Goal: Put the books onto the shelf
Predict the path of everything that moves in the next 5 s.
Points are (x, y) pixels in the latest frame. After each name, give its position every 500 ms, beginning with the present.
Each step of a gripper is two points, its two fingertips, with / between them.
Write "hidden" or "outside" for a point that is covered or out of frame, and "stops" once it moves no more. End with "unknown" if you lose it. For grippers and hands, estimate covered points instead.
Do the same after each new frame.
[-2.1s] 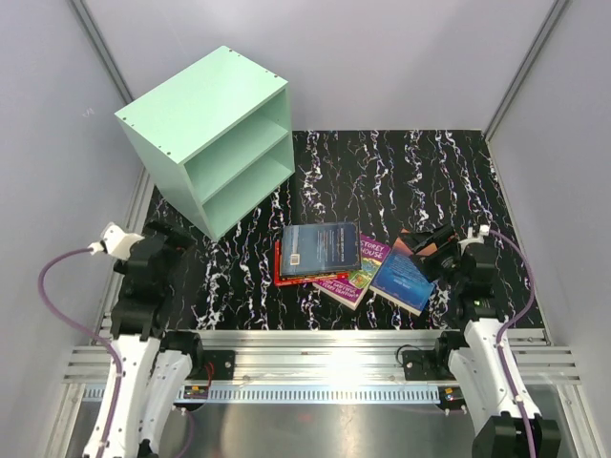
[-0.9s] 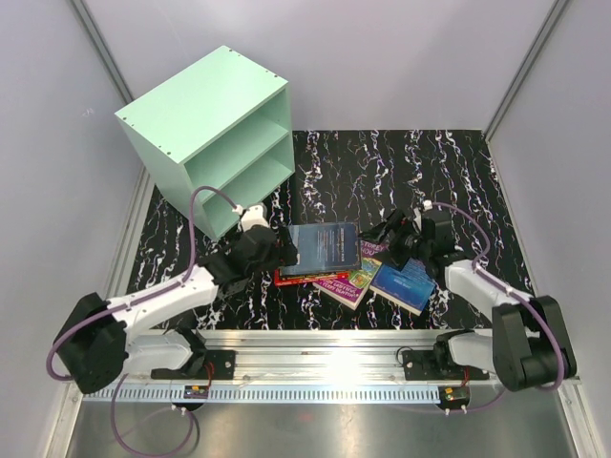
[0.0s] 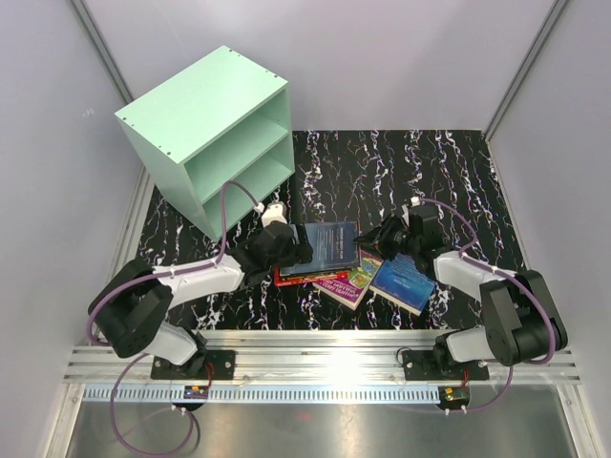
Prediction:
dark blue book: (321, 249) (321, 247) (334, 251) (337, 248) (317, 202) (292, 163) (271, 148) (262, 134) (256, 138) stops
robot's left gripper: (284, 253)/(311, 250) (287, 253)/(314, 249) (302, 257)/(329, 254) (308, 262)/(335, 260) (246, 249)/(274, 244) (218, 269)/(248, 264) (214, 273)/(243, 268) (205, 274)/(234, 269) (205, 275)/(233, 270) (210, 277)/(239, 273) (210, 278)/(239, 273)
robot's right gripper: (355, 241)/(357, 244) (356, 238)/(358, 241) (349, 243)/(359, 254) (362, 251)/(365, 253) (338, 186)/(341, 188) (297, 152)/(298, 155) (276, 154)/(278, 157) (274, 135)/(275, 139) (270, 127)/(276, 151) (284, 149)/(294, 170) (274, 153)/(277, 158)

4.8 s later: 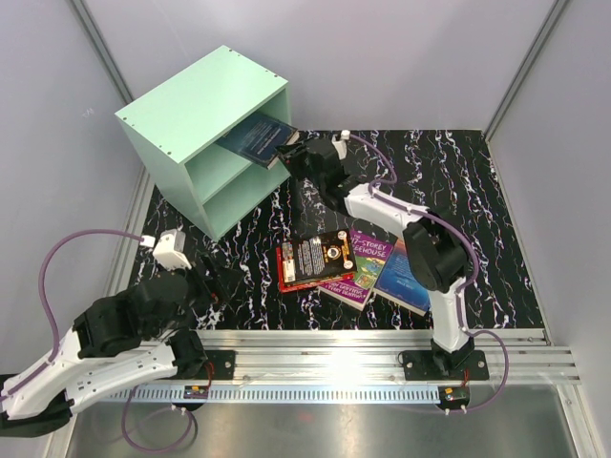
black book: (318, 255) (318, 255) (318, 255) (318, 255) (318, 255) (318, 255) (318, 253) (322, 248) (326, 247) (324, 246) (314, 229)
robot's left gripper: (211, 277)/(240, 272) (208, 280)/(237, 275) (206, 282)/(234, 276) (231, 282)/(261, 278) (266, 276)/(296, 273) (274, 264)/(302, 260) (278, 264)/(306, 259) (283, 255)/(311, 252) (293, 247)/(320, 245) (292, 248)/(319, 246) (280, 240)/(309, 238)
robot's right gripper: (278, 149)/(281, 156) (272, 153)/(274, 156) (267, 148)/(270, 154) (316, 185)/(331, 207) (373, 223)/(392, 244) (358, 236)/(376, 254) (350, 236)/(365, 252) (342, 242)/(355, 255) (350, 248)/(360, 258) (353, 253)/(355, 255) (347, 236)/(349, 238)

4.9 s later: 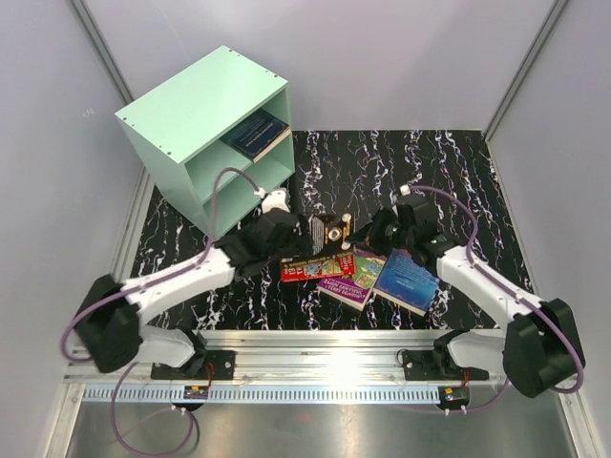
black book: (316, 237) (298, 181) (277, 140) (259, 129) (253, 128) (253, 129) (259, 136) stops
red book: (318, 256) (318, 256) (318, 256) (318, 256) (318, 256) (318, 256) (318, 256) (318, 256) (315, 254) (315, 248) (318, 243)
robot's left gripper: (282, 242)/(311, 240) (204, 242)/(234, 234) (159, 270)/(191, 260) (150, 272)/(181, 262) (146, 273)/(178, 265) (150, 275)/(184, 268) (162, 276)/(196, 270) (238, 271)/(271, 269) (267, 263)/(297, 260) (281, 258)/(309, 254) (282, 254)/(309, 250)
robot's right gripper: (348, 240)/(350, 242) (332, 162)/(334, 164) (304, 143)/(305, 146) (275, 137)/(276, 140) (272, 141)/(273, 144) (265, 133)/(274, 155) (277, 159)/(297, 181) (365, 239)/(392, 254) (340, 255)/(363, 269) (328, 248)/(345, 261) (327, 247)/(340, 258)

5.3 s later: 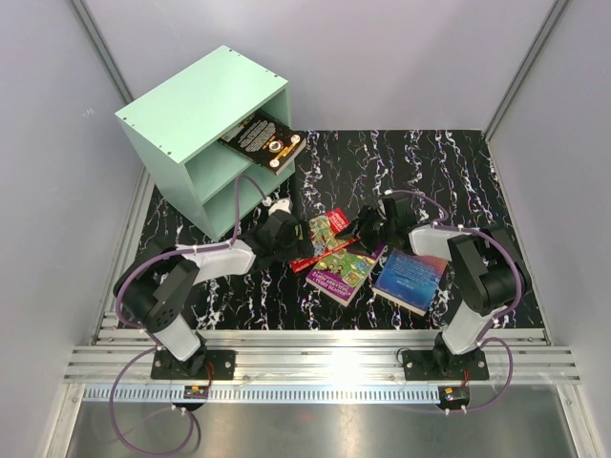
red book: (320, 239) (325, 248) (330, 259) (333, 270) (318, 194) (295, 142) (283, 129) (275, 122) (261, 128) (258, 132) (255, 136)
robot's left gripper: (286, 252)/(312, 250) (286, 252)/(313, 250) (288, 247)/(315, 244) (278, 253)/(305, 251) (249, 250)/(278, 249) (230, 266)/(259, 263) (226, 274)/(254, 271) (204, 275)/(234, 271) (187, 286)/(217, 282) (177, 295)/(207, 290) (181, 291)/(211, 286)
robot's right gripper: (337, 237)/(345, 246) (343, 239)/(345, 241) (345, 277)/(347, 279) (353, 267)/(356, 269) (341, 195)/(343, 196) (310, 146)/(313, 148) (310, 132)/(311, 135) (282, 129)/(283, 133) (267, 136)/(271, 146) (255, 134)/(270, 162) (244, 136)/(263, 163)

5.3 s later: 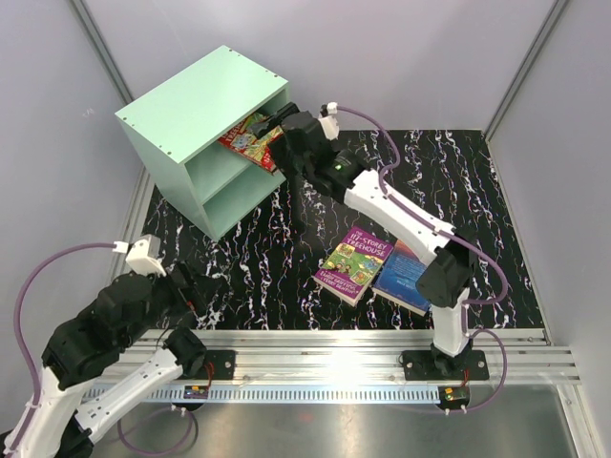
black book: (262, 139) (262, 139) (258, 137) (250, 132) stops
red book: (254, 138) (257, 139) (254, 137) (247, 132) stops
robot's left gripper: (187, 285)/(218, 280) (191, 278)/(223, 273) (184, 277)/(218, 271) (180, 277)/(213, 272) (179, 277)/(212, 272) (178, 279)/(210, 273) (170, 280)/(201, 274) (170, 280)/(200, 273) (170, 279)/(200, 273) (183, 270)/(214, 264) (283, 246)/(314, 247)
robot's right gripper: (253, 129)/(272, 156) (307, 173)/(307, 173) (297, 165)/(297, 165) (276, 154)/(276, 154) (277, 160)/(277, 160) (227, 169)/(227, 169) (223, 152)/(223, 152) (229, 148)/(229, 148) (237, 142)/(240, 144) (289, 121)/(317, 139) (374, 225)/(402, 240)

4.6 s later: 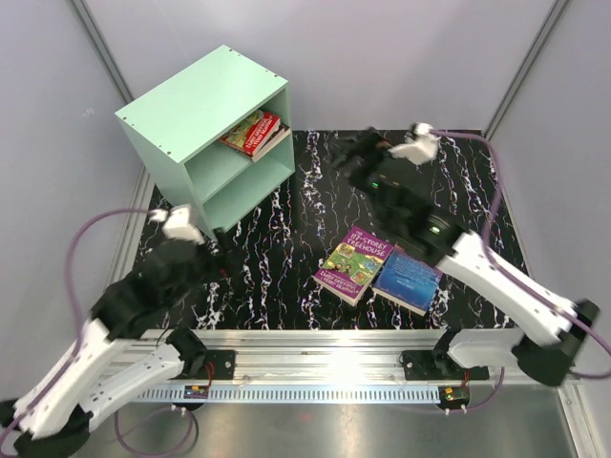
black book: (247, 129) (247, 129) (247, 129) (247, 129) (247, 129) (247, 129) (247, 129) (247, 129) (241, 122) stops
red book: (243, 129) (243, 129) (243, 129) (243, 129) (243, 129) (243, 129) (243, 129) (243, 129) (236, 120) stops
purple book: (353, 265) (353, 265) (353, 265) (357, 268) (364, 274) (366, 272) (353, 257) (321, 220) (278, 187) (249, 184) (243, 181)
blue and orange book: (412, 272) (412, 272) (416, 274) (421, 276) (427, 280) stops
robot's left gripper: (212, 257)/(245, 252) (305, 244)/(335, 247) (321, 253)/(348, 259) (336, 253)/(358, 255) (348, 262)/(367, 263) (345, 276)/(365, 278) (326, 268)/(347, 271) (237, 236)/(269, 239) (164, 263)/(202, 260) (144, 267)/(181, 264) (156, 264)/(195, 263)
robot's right gripper: (336, 141)/(364, 158) (367, 253)/(394, 267) (350, 260)/(374, 276) (350, 267)/(370, 282) (365, 277)/(377, 286) (373, 267)/(382, 273) (363, 252)/(370, 256) (336, 222)/(341, 227) (290, 175)/(293, 180) (255, 177)/(259, 181) (266, 175)/(283, 186)

